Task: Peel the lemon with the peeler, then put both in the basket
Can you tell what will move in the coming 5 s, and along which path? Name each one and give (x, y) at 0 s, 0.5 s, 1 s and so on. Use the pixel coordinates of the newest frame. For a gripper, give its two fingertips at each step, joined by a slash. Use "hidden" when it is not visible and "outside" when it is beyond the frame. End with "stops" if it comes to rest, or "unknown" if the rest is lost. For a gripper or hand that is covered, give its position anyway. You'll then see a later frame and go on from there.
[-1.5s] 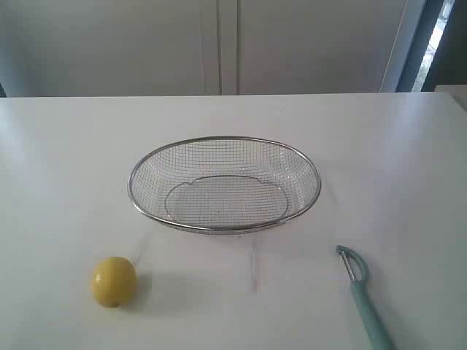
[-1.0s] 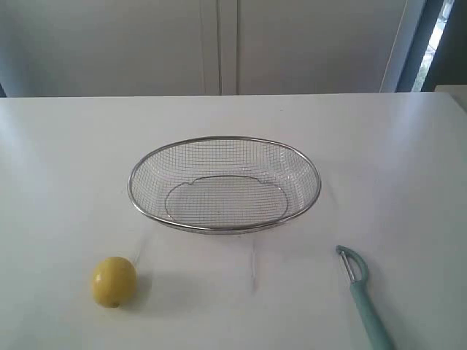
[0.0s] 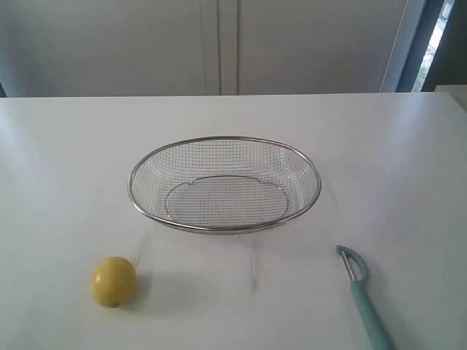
robot's right gripper: outside outside outside outside outside (385, 215)/(385, 215) (438, 271)/(438, 271) (397, 290)/(397, 290) (370, 311)/(370, 311) (346, 307)/(379, 292) (347, 307)/(386, 289)

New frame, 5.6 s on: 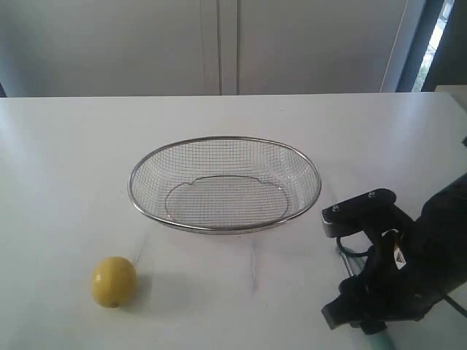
teal peeler: (365, 302) (365, 302) (364, 302) (351, 303) (356, 290) (323, 236) (294, 159) (286, 163) stops
robot's right gripper: (348, 319)/(386, 301) (346, 335)/(386, 321) (346, 336)/(379, 325) (351, 337)/(371, 331) (348, 309)/(369, 304) (317, 244)/(335, 236) (289, 185)/(306, 177) (285, 187)/(302, 179) stops

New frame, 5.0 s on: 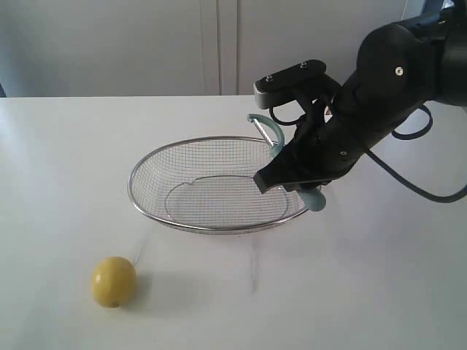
robot's left gripper: outside outside outside (59, 204)/(62, 204) (99, 195)/(102, 196) (89, 234)/(106, 235) (65, 246)/(141, 235) (73, 268)/(147, 257) (83, 280)/(154, 270) (86, 284)/(156, 273) (87, 293)/(156, 279)

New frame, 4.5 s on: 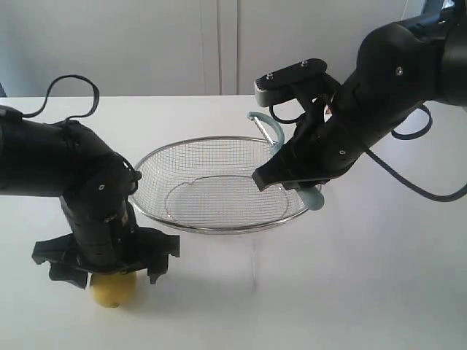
teal peeler: (285, 161) (285, 161) (285, 161) (285, 161) (285, 161) (285, 161) (284, 158) (280, 154) (273, 163) (254, 185) (234, 207)
yellow lemon: (114, 281) (114, 281) (113, 282) (113, 272) (121, 202) (149, 181) (178, 192) (177, 180) (178, 183) (175, 180) (173, 176)
robot's left gripper: (86, 284)/(156, 273) (87, 293)/(156, 279) (92, 294)/(152, 282) (88, 291)/(138, 294) (95, 194)/(133, 225) (159, 188)/(176, 244) (186, 159)/(205, 215) (185, 155)/(205, 210) (186, 161)/(205, 217) (186, 159)/(205, 215) (175, 150)/(199, 199)
robot's right gripper: (284, 185)/(301, 177) (284, 185)/(301, 177) (284, 185)/(301, 177) (284, 185)/(301, 177) (284, 185)/(301, 177) (284, 185)/(301, 177) (283, 183)/(299, 175) (272, 166)/(289, 159) (263, 188)/(282, 183) (231, 234)/(249, 231) (211, 259)/(228, 259)

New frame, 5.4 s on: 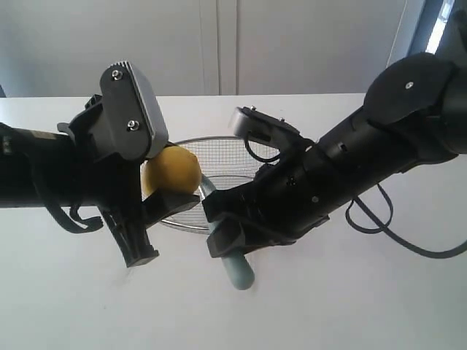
teal peeler: (219, 225) (217, 233) (218, 232) (228, 204) (271, 180) (259, 198) (232, 226) (225, 229) (226, 221) (231, 210) (250, 198)
yellow lemon: (171, 174) (175, 183) (176, 187) stops
robot's left gripper: (176, 151)/(200, 200) (180, 163)/(202, 211) (180, 166)/(203, 213) stops
robot's right gripper: (208, 249)/(226, 249) (201, 267)/(219, 268) (203, 259)/(221, 260) (216, 228)/(234, 227) (245, 203)/(265, 201) (278, 227)/(297, 225) (221, 253)/(238, 252) (215, 257)/(231, 255) (214, 247)/(231, 245) (219, 234)/(236, 231) (247, 214)/(265, 208)

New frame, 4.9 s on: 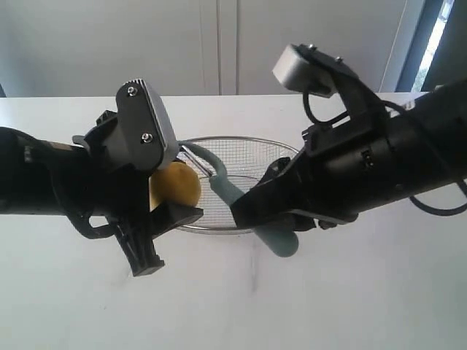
teal peeler: (238, 200) (299, 191) (265, 224) (241, 228) (231, 218) (237, 198) (243, 178) (277, 168) (318, 177) (307, 191) (296, 206)
robot's right gripper: (233, 214)/(250, 209) (295, 211)/(314, 203) (269, 246)/(287, 242) (226, 243)/(243, 243) (220, 232)/(237, 232) (220, 219)/(237, 219) (223, 195)/(241, 195) (275, 190)/(295, 187) (337, 183)/(358, 181) (319, 213)/(337, 212) (289, 222)/(306, 222)

